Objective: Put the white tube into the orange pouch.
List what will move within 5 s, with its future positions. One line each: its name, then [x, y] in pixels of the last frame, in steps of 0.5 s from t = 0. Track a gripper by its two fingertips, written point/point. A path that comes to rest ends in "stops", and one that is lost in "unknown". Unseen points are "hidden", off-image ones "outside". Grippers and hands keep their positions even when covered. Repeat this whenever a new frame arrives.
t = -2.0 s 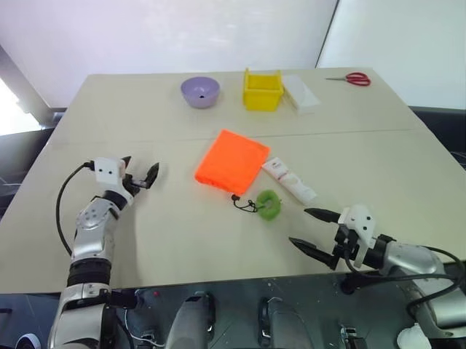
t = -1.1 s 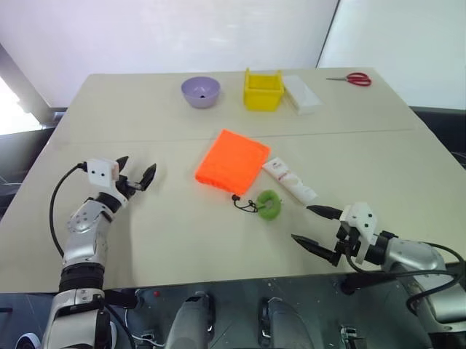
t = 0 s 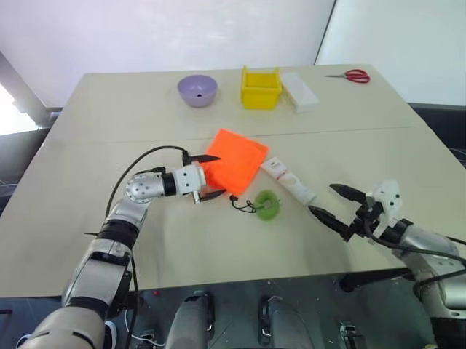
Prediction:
orange drawstring pouch: [232, 162] [231, 163] [226, 166] [226, 166] [226, 167] [225, 165] [225, 163] [226, 162] [221, 162] [220, 165] [214, 165]
white tube: [289, 181] [289, 181] [289, 181] [289, 181] [289, 181] [283, 181] [260, 191] [231, 201] [242, 182] [240, 178] [224, 181]
green drawstring ring: [268, 204] [268, 204] [268, 204] [264, 204] [261, 203] [261, 203] [261, 203] [261, 201] [256, 198] [251, 194] hidden
left gripper: [221, 159]/[226, 190] [214, 166]/[216, 184] [202, 173]/[202, 180] [202, 170]/[204, 176] [202, 169]/[205, 175] [208, 170]/[210, 176] [210, 170]/[211, 176] [214, 171]/[215, 177] [216, 171]/[217, 174] [219, 173]/[221, 175] [226, 162]/[227, 164]
right gripper: [329, 185]/[308, 206] [323, 182]/[302, 203] [319, 176]/[297, 198] [311, 177]/[289, 195] [301, 179]/[279, 192] [302, 188]/[288, 197] [286, 197]/[273, 212] [253, 203]/[242, 217] [253, 183]/[240, 191] [252, 181]/[241, 188] [233, 181]/[225, 190]

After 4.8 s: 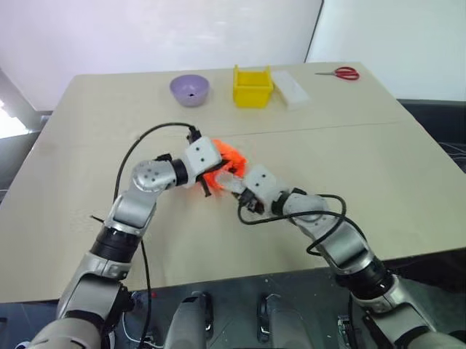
orange drawstring pouch: [220, 164] [205, 166] [199, 168] [199, 168] [198, 168] [198, 169] [200, 171] stops
white tube: [229, 182] [216, 180] [209, 181] [210, 181] hidden hidden hidden [204, 176] hidden [206, 176] [205, 176]
green drawstring ring: hidden hidden hidden hidden [254, 193] [254, 193] [252, 193] [250, 193] [251, 193] [257, 186] [261, 166]
left gripper: [228, 159]/[229, 161] [222, 167]/[224, 170] [220, 172]/[221, 174] [221, 172]/[222, 174] [220, 174]/[221, 176] [218, 177]/[219, 180] [218, 182]/[220, 184] [216, 187]/[218, 190] [217, 188]/[219, 192] [215, 189]/[218, 191] [207, 182]/[219, 198]
right gripper: [239, 182]/[232, 191] [223, 180]/[215, 188] [217, 180]/[209, 188] [219, 180]/[212, 189] [212, 181]/[205, 190] [207, 182]/[199, 196] [221, 181]/[210, 205] [240, 182]/[227, 211] [248, 187]/[235, 213] [258, 185]/[250, 199] [261, 170]/[256, 175]

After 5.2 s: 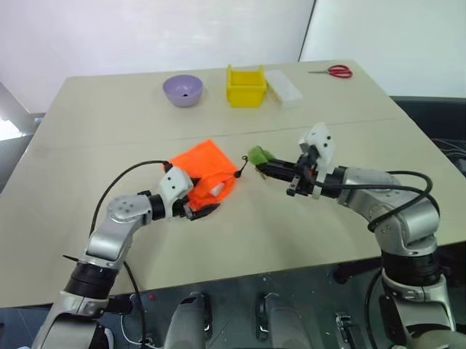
green drawstring ring: [261, 157] [263, 143] [257, 142] [251, 140] [246, 139] [247, 136] [269, 126] [285, 137] [298, 157] [279, 185] [272, 195]
left gripper: [202, 178]/[221, 204] [215, 156]/[231, 181] [222, 156]/[236, 174] [229, 155]/[241, 168] [234, 156]/[244, 163] [235, 160]/[241, 165] [228, 173]/[231, 178] [220, 182]/[222, 187] [211, 189]/[213, 194] [180, 169]/[196, 185] [127, 185]/[150, 200]
right gripper: [260, 161]/[256, 167] [261, 147]/[257, 152] [255, 146]/[251, 151] [249, 145]/[245, 150] [244, 144]/[240, 149] [246, 141]/[242, 146] [267, 131]/[264, 135] [283, 141]/[280, 145] [298, 160]/[294, 164] [305, 165]/[291, 182] [331, 177]/[313, 202]

